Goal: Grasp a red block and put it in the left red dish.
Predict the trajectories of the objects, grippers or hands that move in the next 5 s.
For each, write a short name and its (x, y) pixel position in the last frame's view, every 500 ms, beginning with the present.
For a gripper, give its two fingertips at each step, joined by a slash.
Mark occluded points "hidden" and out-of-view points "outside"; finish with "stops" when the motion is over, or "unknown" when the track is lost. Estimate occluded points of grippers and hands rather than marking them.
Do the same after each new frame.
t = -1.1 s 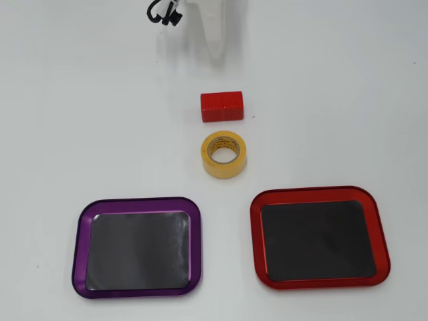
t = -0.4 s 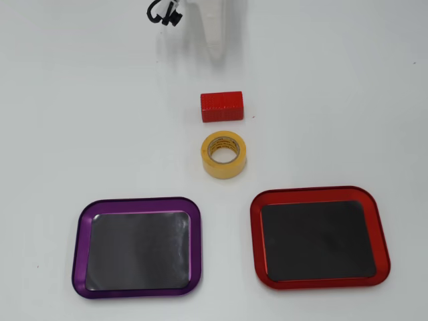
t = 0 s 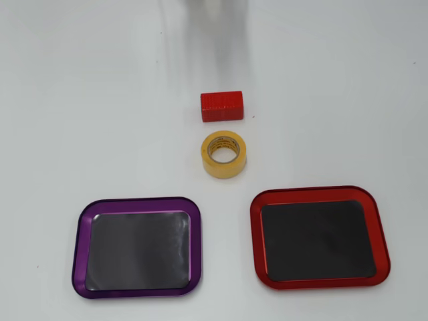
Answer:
red block: (222, 107) (222, 107) (222, 107) (222, 107) (220, 94) (298, 33) (327, 112) (326, 197) (331, 230) (334, 250) (334, 250)
gripper: (211, 23)/(211, 23) (214, 38)/(219, 62) (214, 76)/(220, 106) (216, 93)/(222, 121) (216, 95)/(217, 100) (279, 55)/(284, 56) (329, 122)/(335, 121) (321, 204)/(327, 207) (318, 207)/(327, 212) (312, 196)/(324, 204) (295, 90)/(326, 108)

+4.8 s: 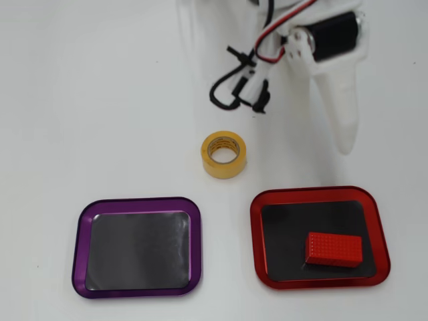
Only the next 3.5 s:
gripper: (312, 144)/(340, 162) (275, 29)/(304, 43) (246, 17)/(267, 28) (210, 47)/(216, 53) (202, 52)/(202, 65) (208, 43)/(208, 45) stops

